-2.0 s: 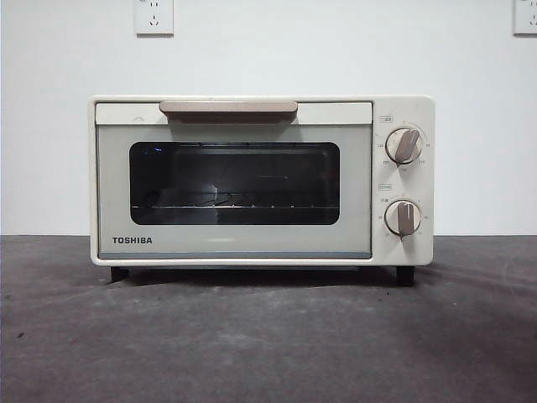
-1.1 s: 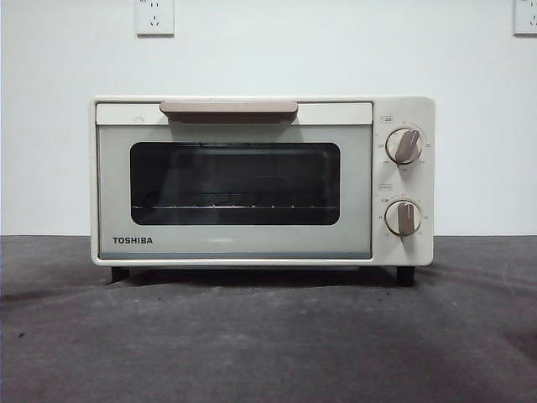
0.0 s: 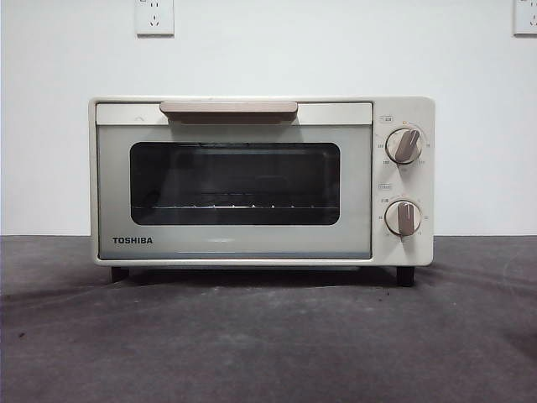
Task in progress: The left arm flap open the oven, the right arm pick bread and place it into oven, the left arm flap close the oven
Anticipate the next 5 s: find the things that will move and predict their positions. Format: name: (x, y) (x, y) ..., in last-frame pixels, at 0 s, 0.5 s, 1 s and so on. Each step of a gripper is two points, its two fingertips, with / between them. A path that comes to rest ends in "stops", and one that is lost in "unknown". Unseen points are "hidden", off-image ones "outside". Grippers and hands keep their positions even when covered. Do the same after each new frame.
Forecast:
left gripper: outside outside outside outside outside outside outside outside outside (173, 51)/(180, 45) (211, 92)/(217, 86)

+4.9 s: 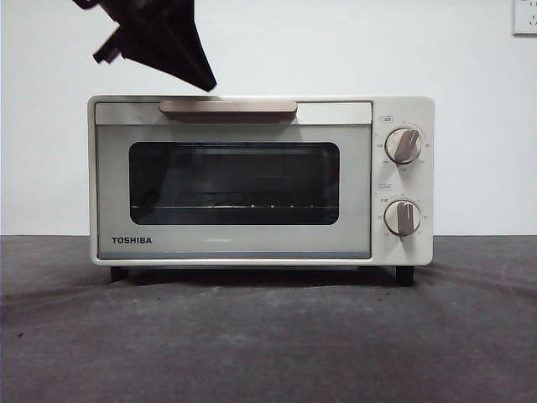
oven door with glass window: (234, 181) (234, 180) (232, 180) (230, 180) (227, 190) (225, 205) (223, 263) (223, 278) stops
golden bread roll: hidden hidden hidden hidden hidden hidden hidden (514, 7) (344, 104) (287, 161) (299, 178)
left gripper: (209, 90)/(216, 84) (221, 107)/(228, 102) (217, 109)/(225, 104) (202, 115)/(209, 109) (157, 147)/(166, 141) (141, 179)/(150, 171) (127, 223)/(139, 215) (62, 73)/(74, 65) outside outside outside
right gripper: outside outside outside outside outside outside outside outside (277, 119)/(304, 134) (276, 149)/(302, 163) (274, 166)/(315, 184)

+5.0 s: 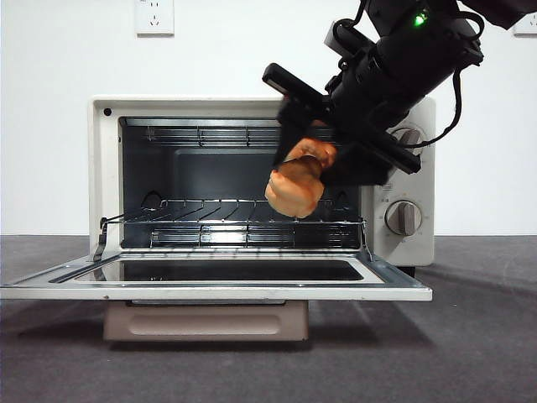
oven door with glass window: (223, 278) (223, 278) (223, 278) (223, 278) (223, 277) (221, 260) (224, 219) (232, 181) stops
golden bread roll: (300, 179) (302, 193) (302, 193) (302, 193) (302, 193) (303, 188) (302, 182) (299, 182) stops
left gripper: outside outside (29, 76)/(40, 70) (37, 199)/(44, 192) outside outside (61, 237)/(67, 231) (105, 129)/(107, 124) (107, 55)/(109, 50) outside outside
right gripper: (274, 166)/(315, 185) (270, 137)/(333, 176) (445, 0)/(416, 54) outside outside outside outside outside outside outside outside

